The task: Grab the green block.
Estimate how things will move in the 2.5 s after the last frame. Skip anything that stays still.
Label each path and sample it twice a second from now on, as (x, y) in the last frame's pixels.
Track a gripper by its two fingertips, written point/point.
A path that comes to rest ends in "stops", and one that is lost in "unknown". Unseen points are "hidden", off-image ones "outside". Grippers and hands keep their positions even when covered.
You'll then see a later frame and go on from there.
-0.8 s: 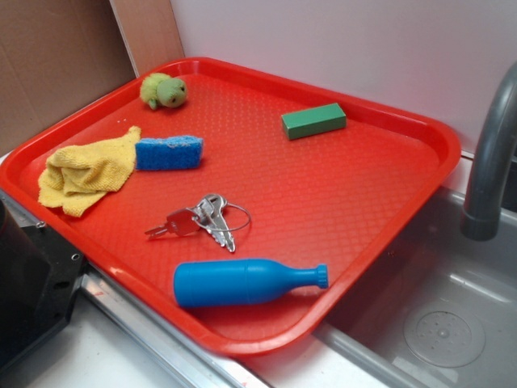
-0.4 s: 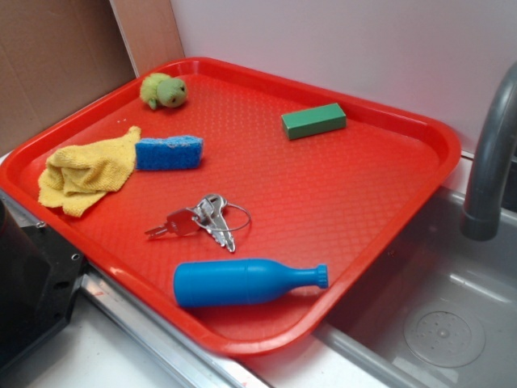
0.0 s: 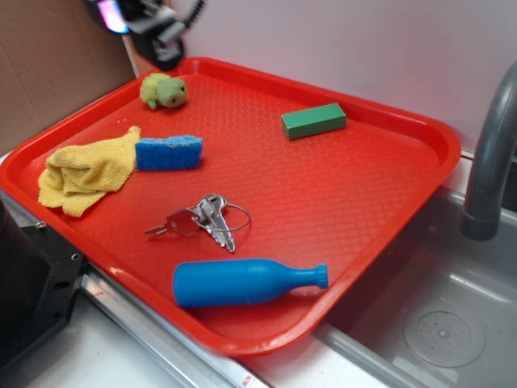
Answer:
green block: (313, 121) (313, 121) (313, 121) (309, 121) (294, 124) (225, 55)
black robot gripper: (170, 66)/(103, 26) (306, 101)/(251, 62) (329, 125)/(281, 87) (331, 142)/(287, 105) (317, 145)/(280, 114) (255, 69)/(208, 41)

